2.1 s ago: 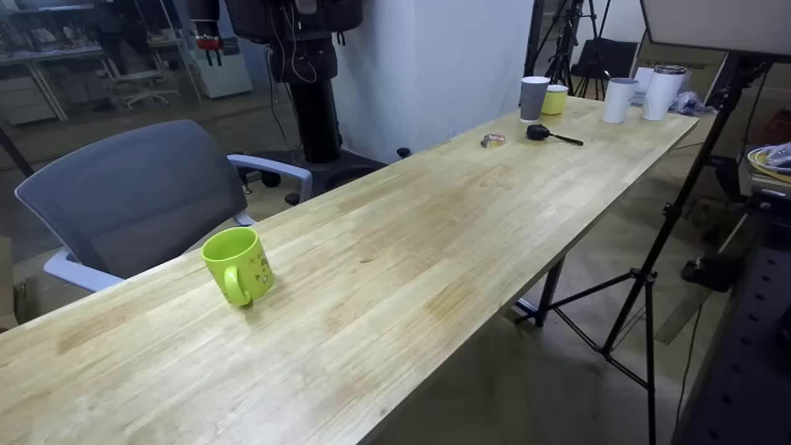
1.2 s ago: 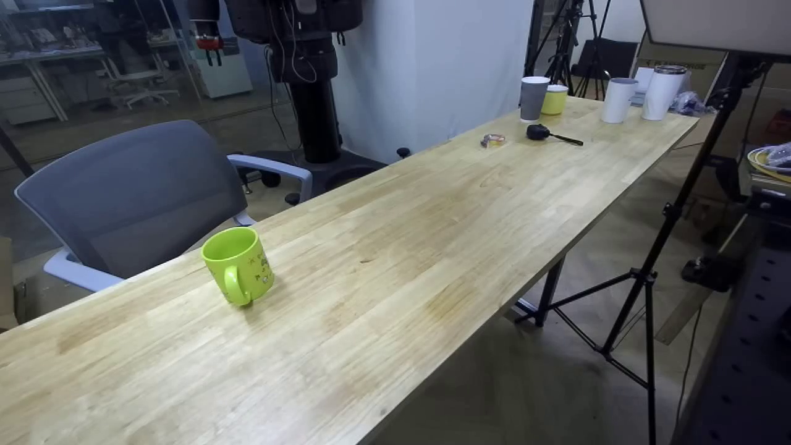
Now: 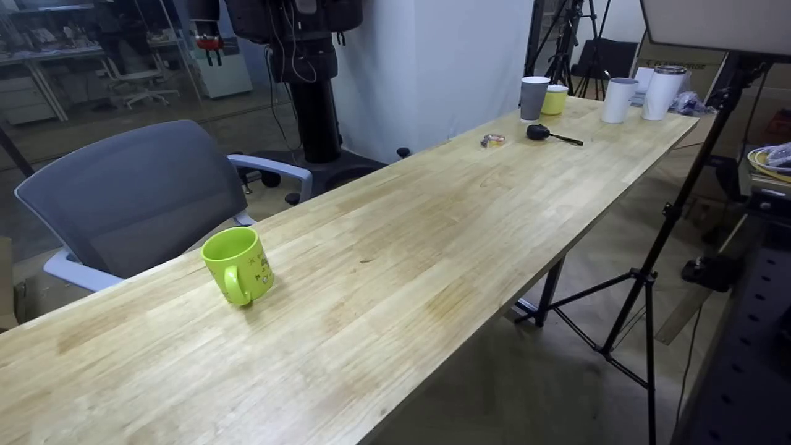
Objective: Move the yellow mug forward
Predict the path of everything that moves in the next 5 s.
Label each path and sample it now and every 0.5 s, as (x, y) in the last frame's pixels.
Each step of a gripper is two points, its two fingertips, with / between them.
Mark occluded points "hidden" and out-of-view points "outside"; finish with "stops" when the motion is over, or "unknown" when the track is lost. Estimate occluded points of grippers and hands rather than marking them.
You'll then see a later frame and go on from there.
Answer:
gripper: outside (371, 47)/(313, 54) (316, 74)/(257, 83) (265, 100)/(203, 113) (235, 130)/(168, 149) (237, 127)/(170, 145) (237, 127)/(170, 145) (239, 134)/(173, 153) (263, 163)/(204, 186) (279, 169)/(227, 191) (287, 179)/(236, 201)

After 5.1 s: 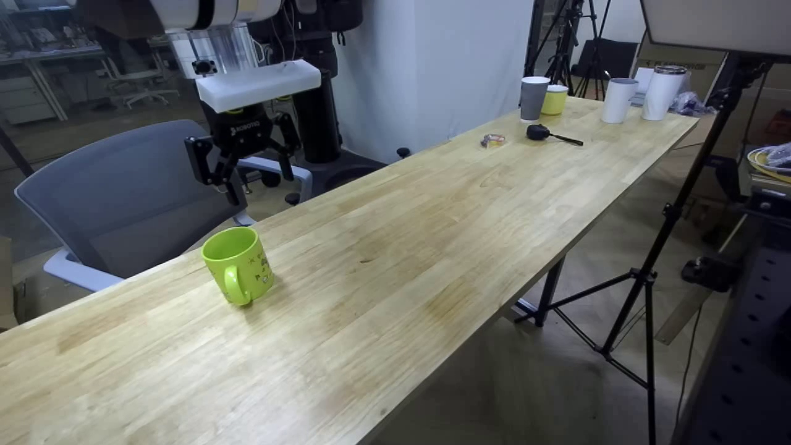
yellow-green mug: (239, 266) (239, 266) (239, 266) (239, 266) (239, 266) (243, 268) (238, 261) (232, 254) (250, 241) (304, 222) (357, 200)
gripper: (287, 180)/(237, 203) (293, 199)/(244, 222) (289, 209)/(241, 233) (285, 221)/(238, 245) (285, 234)/(245, 256) (277, 248)/(260, 258) (264, 236)/(260, 238) (254, 226)/(249, 229) (271, 217)/(267, 220) (323, 200)/(319, 202) (376, 180)/(372, 182)

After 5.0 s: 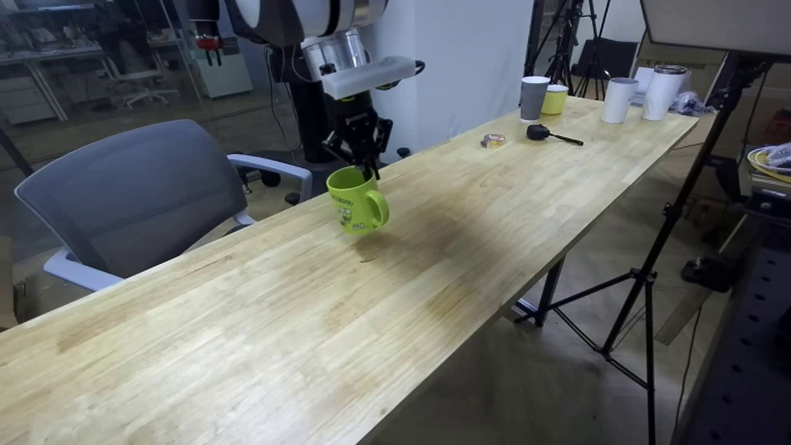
yellow-green mug: (357, 200) (385, 196) (395, 206) (399, 219) (408, 227) (419, 233) (431, 237) (439, 239) (444, 240) stops
gripper: (376, 180)/(372, 182) (407, 177)/(403, 179) (419, 190)/(414, 191) (421, 202)/(416, 203) (431, 210)/(427, 211) (441, 214)/(437, 216) (452, 217)/(448, 218) (459, 218)/(455, 220) (462, 217)/(455, 221) (469, 207)/(442, 221) (454, 172)/(413, 190)

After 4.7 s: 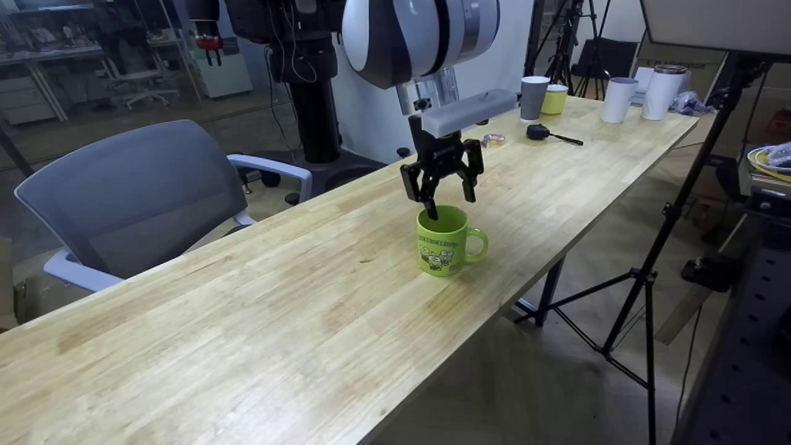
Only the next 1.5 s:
gripper: (470, 202)/(436, 218) (441, 150)/(399, 167) (399, 96)/(352, 111) (390, 100)/(341, 115)

